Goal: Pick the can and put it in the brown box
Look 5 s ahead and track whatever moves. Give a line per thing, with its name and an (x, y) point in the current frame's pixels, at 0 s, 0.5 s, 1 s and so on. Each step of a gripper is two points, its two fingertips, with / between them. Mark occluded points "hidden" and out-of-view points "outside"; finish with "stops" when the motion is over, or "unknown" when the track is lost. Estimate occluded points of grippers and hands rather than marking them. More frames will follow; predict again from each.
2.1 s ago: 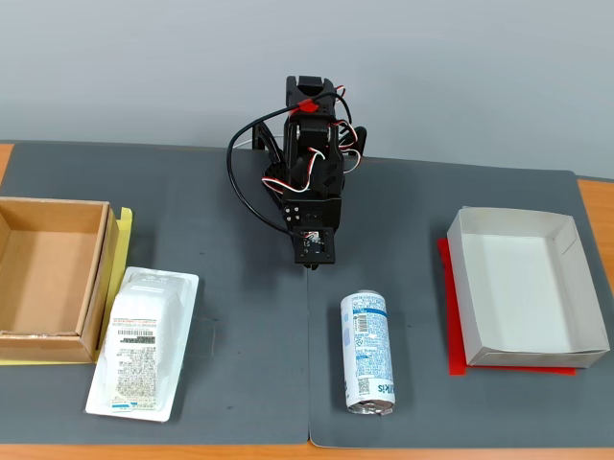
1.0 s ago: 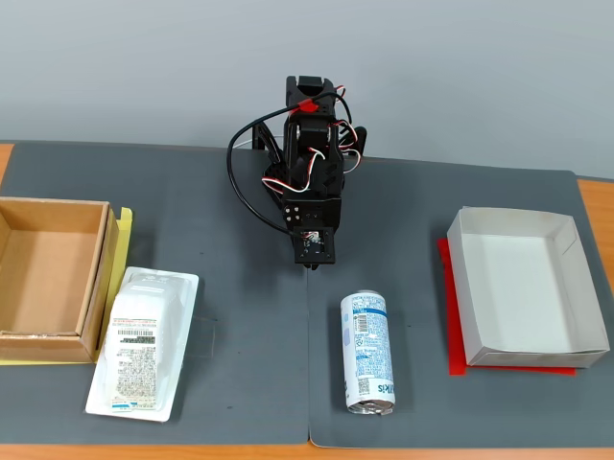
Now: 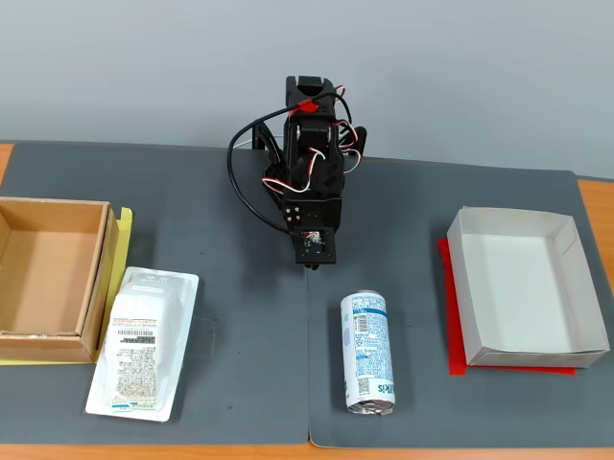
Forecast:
gripper: (310, 271)/(309, 271) (310, 271)/(310, 271) (313, 267)/(313, 267) (342, 283)/(342, 283) (365, 309)/(365, 309) (377, 317)/(377, 317) (382, 326)/(336, 329) (397, 339)/(351, 344) (393, 345)/(348, 350) (388, 356)/(344, 360) (384, 356)/(340, 359)

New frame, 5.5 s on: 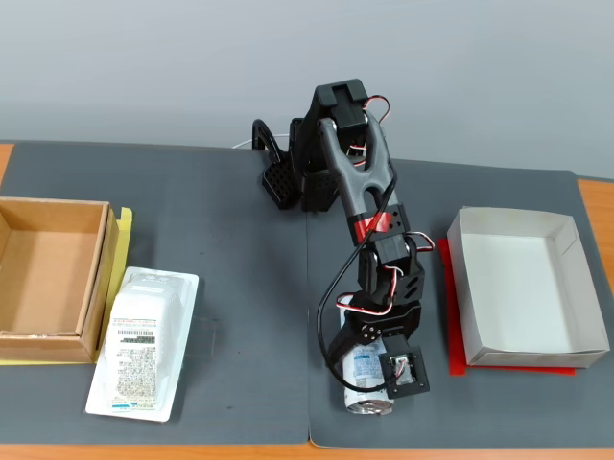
white and blue drink can: (366, 352) (368, 353) (350, 339) (226, 286) (86, 234) (32, 231) (28, 247) (22, 260) (17, 272) (38, 273) (59, 274)
gripper: (385, 362)/(341, 365) (382, 364)/(359, 365) (375, 350)/(351, 354) (244, 309)/(218, 311) (84, 241)/(56, 231) (40, 249)/(12, 237) (42, 263)/(16, 255) (46, 268)/(8, 253) (72, 263)/(46, 252) (133, 233)/(132, 232) (217, 242)/(217, 241)

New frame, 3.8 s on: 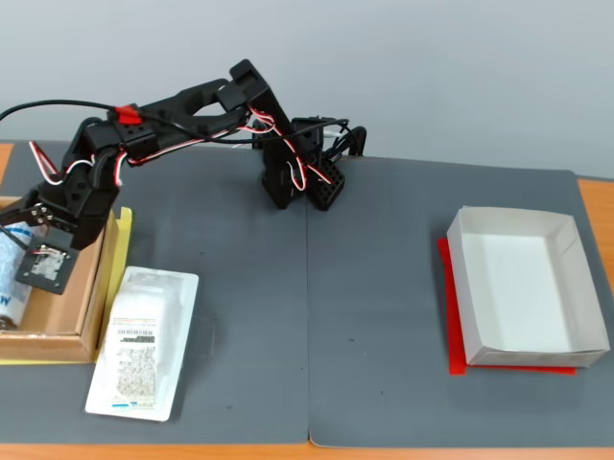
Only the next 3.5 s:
white and blue drink can: (9, 271) (30, 272) (51, 273) (63, 274) (63, 274) (59, 274) (53, 274) (49, 274)
gripper: (48, 267)/(2, 244) (111, 242)/(110, 242) (189, 238)/(188, 237) (260, 255)/(260, 255) (304, 276)/(304, 276) (311, 279)/(310, 279) (312, 271)/(311, 271) (312, 271)/(311, 271)

